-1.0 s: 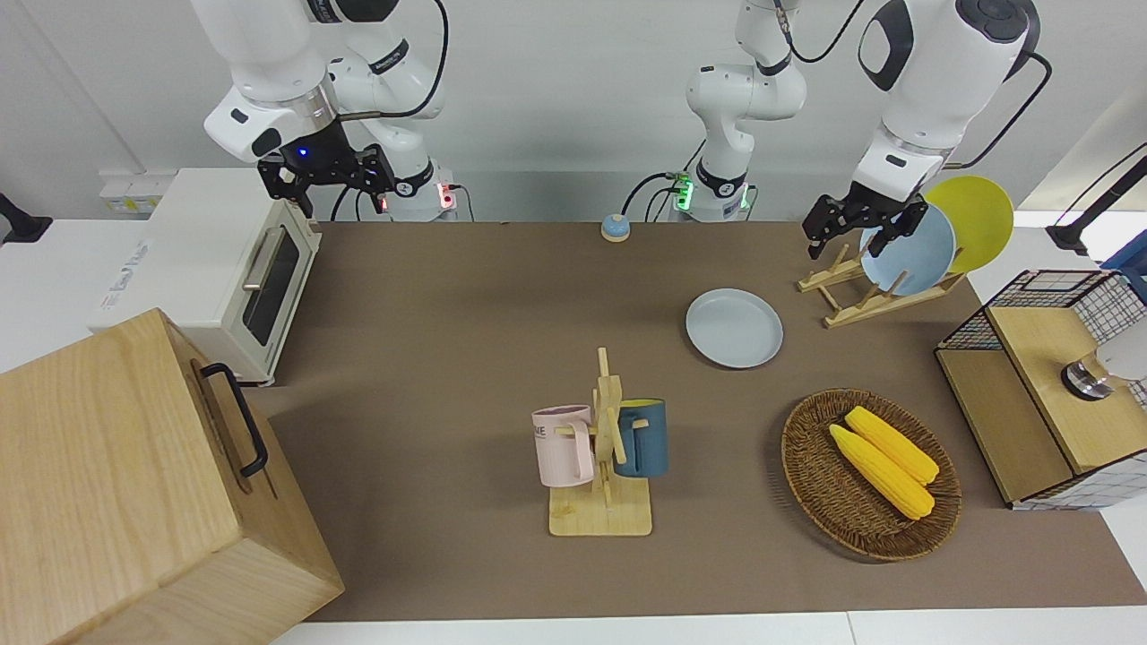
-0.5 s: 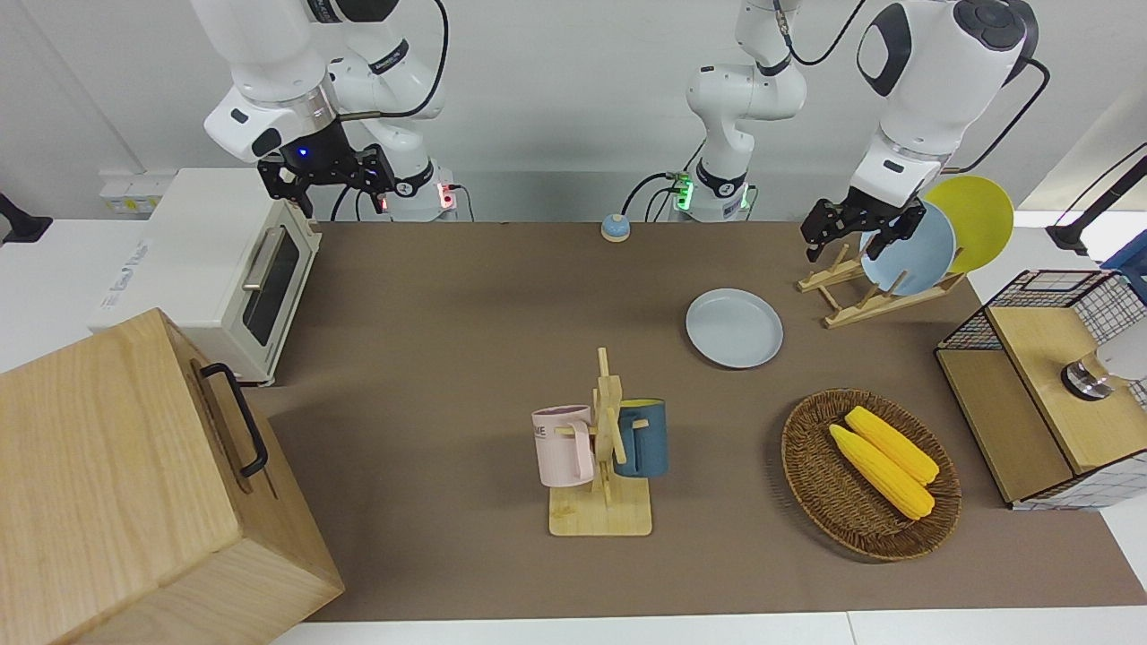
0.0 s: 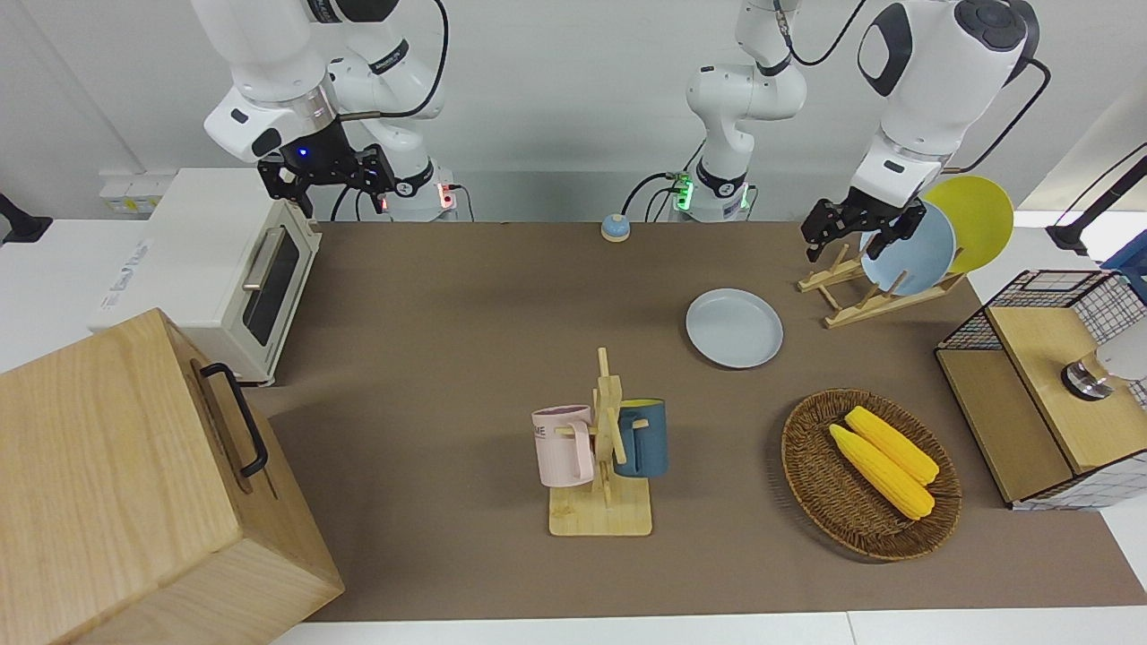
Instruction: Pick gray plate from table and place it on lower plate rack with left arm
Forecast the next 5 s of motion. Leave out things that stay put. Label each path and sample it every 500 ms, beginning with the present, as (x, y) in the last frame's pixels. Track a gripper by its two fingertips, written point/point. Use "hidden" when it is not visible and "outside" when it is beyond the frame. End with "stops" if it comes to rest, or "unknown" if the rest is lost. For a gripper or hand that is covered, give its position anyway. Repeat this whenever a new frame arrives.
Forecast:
gray plate: (735, 328) (735, 328) (735, 328) (735, 328) (735, 328) (735, 328) (735, 328) (735, 329) (741, 323) (757, 291) (786, 261)
robot's left gripper: (814, 258)/(869, 256) (795, 288)/(845, 282) (777, 304)/(821, 296) (766, 309)/(806, 301) (758, 314)/(796, 305) (763, 318)/(782, 314) (770, 317)/(772, 317) (771, 317)/(772, 317) (783, 310)/(784, 310) (801, 276)/(803, 276) (829, 239)/(831, 239)

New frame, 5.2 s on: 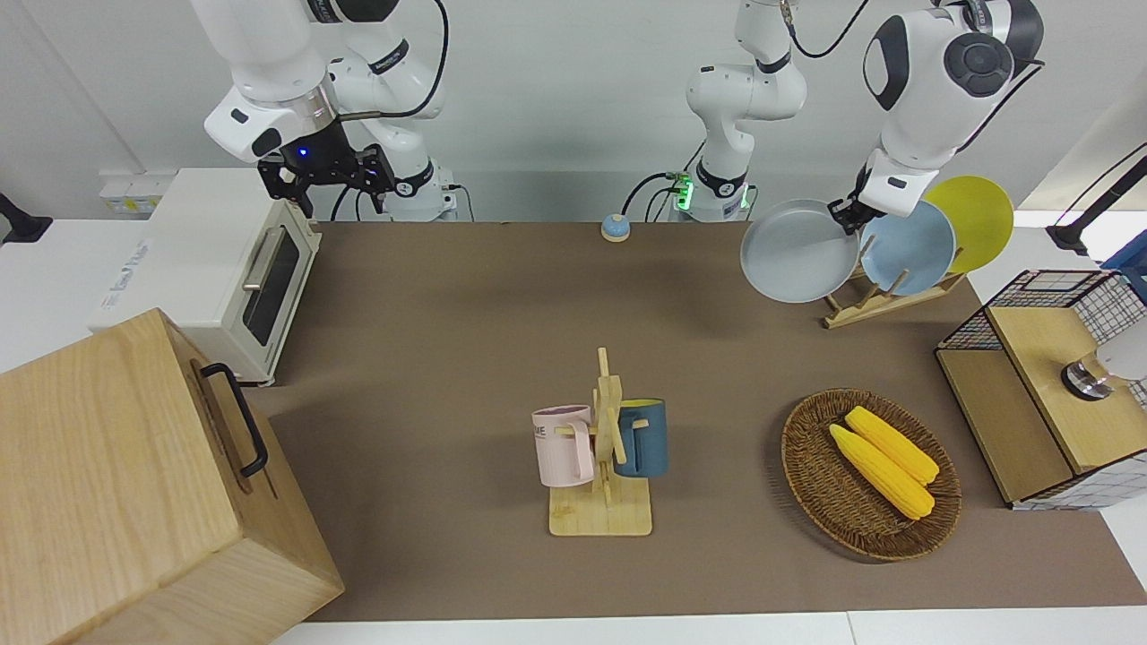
gray plate: (799, 251) (854, 237) (885, 234) (879, 245) (867, 260) (863, 267) (859, 275) stops
robot's left gripper: (848, 230)/(850, 229) (908, 206)/(910, 205) (934, 197)/(936, 196) (920, 207)/(921, 206) (902, 221)/(903, 220) (895, 228)/(897, 227) (890, 238)/(891, 237) (880, 246)/(900, 229) (870, 253)/(913, 220) (859, 248)/(911, 222) (803, 250)/(854, 241)

